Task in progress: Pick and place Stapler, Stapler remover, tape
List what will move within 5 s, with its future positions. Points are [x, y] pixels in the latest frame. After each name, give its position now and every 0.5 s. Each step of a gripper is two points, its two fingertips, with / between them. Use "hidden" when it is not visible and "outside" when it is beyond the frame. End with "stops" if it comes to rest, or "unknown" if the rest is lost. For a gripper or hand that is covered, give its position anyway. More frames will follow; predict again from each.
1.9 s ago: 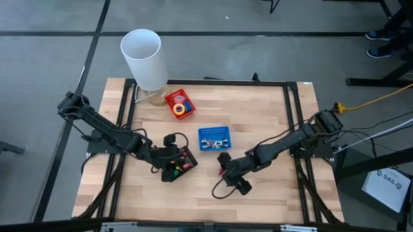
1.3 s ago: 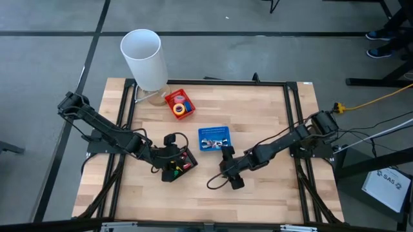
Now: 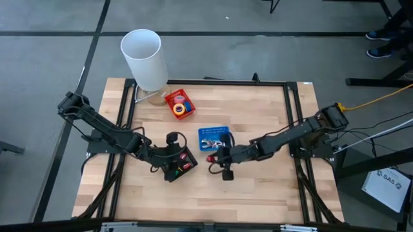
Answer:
small red stapler: [212, 159] [206, 155] [201, 152] [201, 152] [200, 151] [190, 150] [186, 155] [182, 161] stops
robot's left gripper: [190, 154]/[189, 162] [192, 149]/[192, 158] [204, 148]/[205, 157] [207, 150]/[207, 156] [206, 150]/[207, 153] [196, 149]/[197, 152] [181, 157]/[181, 160] [179, 159]/[180, 164] [179, 159]/[180, 167] [176, 157]/[175, 165] [169, 157]/[165, 165]
robot's right gripper: [210, 161]/[210, 158] [201, 154]/[201, 151] [199, 153]/[199, 150] [199, 153]/[199, 150] [199, 155]/[199, 148] [205, 158]/[204, 146] [212, 158]/[212, 147] [213, 158]/[213, 147] [213, 158]/[213, 147] [234, 160]/[232, 149] [252, 159]/[248, 149]

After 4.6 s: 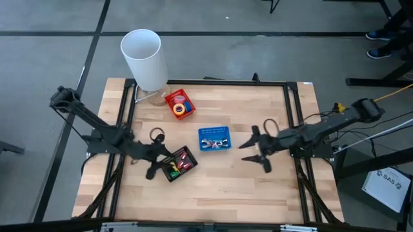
robot's left gripper: [176, 158]/[174, 166] [168, 156]/[164, 163] [165, 143]/[161, 150] [161, 137]/[158, 145] [164, 134]/[162, 142] stops
robot's right gripper: [239, 160]/[237, 149] [254, 161]/[249, 150] [260, 157]/[255, 147] [261, 152]/[257, 142] [259, 141]/[257, 131] stops

